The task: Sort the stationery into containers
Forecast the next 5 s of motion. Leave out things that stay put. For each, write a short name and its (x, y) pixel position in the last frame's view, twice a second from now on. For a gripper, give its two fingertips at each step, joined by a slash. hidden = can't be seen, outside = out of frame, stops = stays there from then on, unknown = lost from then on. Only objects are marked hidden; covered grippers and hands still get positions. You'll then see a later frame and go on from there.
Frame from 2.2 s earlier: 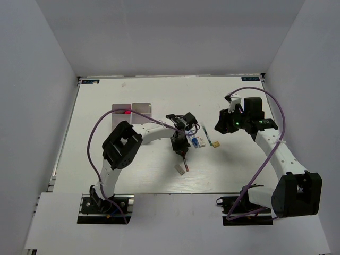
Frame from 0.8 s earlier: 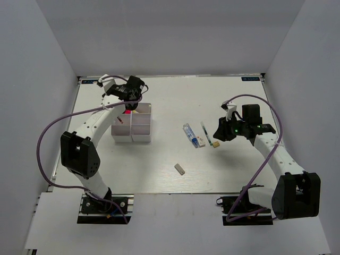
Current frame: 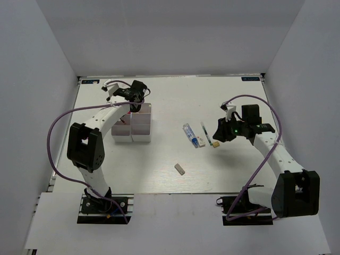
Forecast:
green pen: (207, 134) (207, 134) (207, 134) (206, 132) (200, 118) (180, 107) (132, 108) (116, 114) (115, 116) (114, 118) (114, 121)
small yellow eraser: (216, 144) (216, 144) (216, 144) (217, 144) (223, 143) (228, 142) hidden hidden hidden (228, 142) (228, 142)
robot's left gripper: (114, 111)/(114, 110) (112, 113)/(119, 106) (113, 123)/(130, 115) (111, 141)/(127, 134) (109, 149)/(125, 141) (105, 142)/(120, 133) (102, 137)/(116, 126) (100, 143)/(113, 132) (102, 146)/(115, 135) (116, 150)/(128, 139) (144, 147)/(146, 146)
robot's right gripper: (213, 137)/(217, 135) (212, 135)/(218, 131) (204, 123)/(211, 120) (202, 131)/(208, 127) (204, 129)/(204, 129) (178, 91)/(178, 90) (125, 109)/(125, 108) (109, 113)/(109, 112) (111, 111)/(112, 110) (121, 116)/(122, 112) (153, 79)/(153, 79)

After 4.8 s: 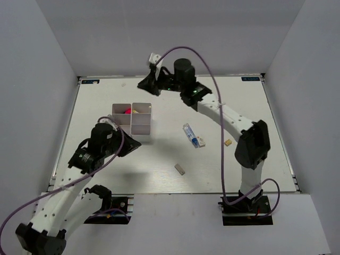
grey eraser: (180, 169) (180, 169) (180, 169) (180, 169) (184, 158) (163, 131) (147, 119) (142, 117) hidden hidden hidden
robot's left gripper: (138, 146)/(140, 144) (154, 152)/(163, 147) (172, 166)/(184, 162) (175, 171)/(184, 167) (182, 161)/(186, 161) (161, 127)/(165, 126) (138, 117)/(141, 115) (139, 117)/(142, 115) (138, 119)/(144, 113) (142, 121)/(155, 116) (138, 140)/(151, 136)
robot's right gripper: (138, 85)/(139, 84) (197, 109)/(200, 107) (217, 124)/(220, 123) (219, 129)/(223, 127) (220, 133)/(224, 132) (219, 137)/(224, 135) (220, 140)/(224, 138) (219, 141)/(224, 139) (220, 142)/(225, 140) (225, 142)/(235, 141) (227, 146)/(237, 143)

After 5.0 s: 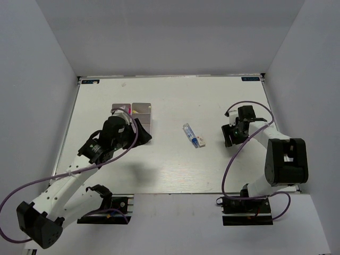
robot's left gripper: (138, 140)/(150, 136) (134, 149)/(147, 145) (127, 158)/(139, 153) (118, 165)/(130, 159) (116, 166)/(128, 159) (116, 166)/(128, 159) (117, 166)/(129, 158) (129, 156)/(137, 152) (137, 150)/(148, 146) (129, 155)/(140, 150) (125, 158)/(136, 153)
robot's right gripper: (227, 146)/(237, 143) (227, 142)/(231, 140) (211, 117)/(214, 114) (156, 113)/(158, 110) (137, 122)/(139, 118) (141, 119)/(143, 115) (141, 120)/(144, 113) (153, 111)/(153, 110) (186, 126)/(194, 118) (184, 134)/(192, 127) (186, 131)/(190, 127)

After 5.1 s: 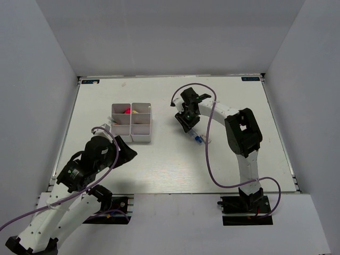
clear glue bottle with blue cap: (193, 134) (168, 130) (140, 126) (123, 124) (122, 127) (120, 131) (120, 132) (120, 132) hidden (120, 132) (120, 132)
small white staple box: (206, 139) (206, 139) (206, 139) (206, 139) hidden hidden (206, 139) (206, 139) (206, 139) (203, 135) (187, 116)
robot's left gripper: (125, 157)/(136, 152) (119, 150)/(130, 145) (114, 138)/(124, 133) (110, 142)/(120, 137) (109, 145)/(119, 140) (110, 145)/(120, 140) (110, 144)/(120, 139) (123, 150)/(135, 144) (131, 150)/(144, 143) (126, 152)/(139, 145) (124, 153)/(137, 146)
robot's right gripper: (186, 132)/(190, 128) (174, 114)/(177, 110) (131, 119)/(131, 114) (110, 122)/(109, 116) (109, 125)/(110, 119) (116, 132)/(116, 125) (113, 118)/(113, 110) (167, 104)/(170, 99) (200, 139)/(209, 131) (203, 143)/(211, 136) (196, 130)/(199, 127)

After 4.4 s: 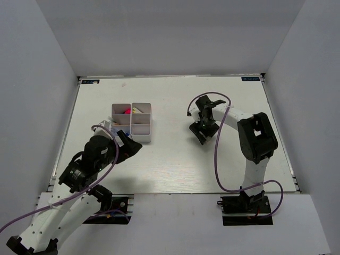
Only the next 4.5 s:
small white staple box: (206, 139) (190, 119) (164, 115) (143, 121) (139, 126) (139, 127) (139, 131) (141, 134) hidden hidden
robot's left gripper: (127, 151)/(141, 145) (124, 153)/(137, 146) (122, 152)/(136, 144) (120, 152)/(133, 145) (119, 153)/(132, 146) (118, 154)/(131, 146) (118, 154)/(131, 146) (122, 148)/(134, 142) (129, 143)/(143, 138) (139, 141)/(154, 139)
robot's right gripper: (202, 144)/(211, 136) (202, 138)/(205, 135) (160, 111)/(161, 107) (141, 125)/(142, 120) (138, 129)/(139, 124) (140, 131)/(141, 125) (139, 135)/(140, 124) (145, 124)/(149, 111) (180, 112)/(191, 100) (212, 106)/(229, 99)

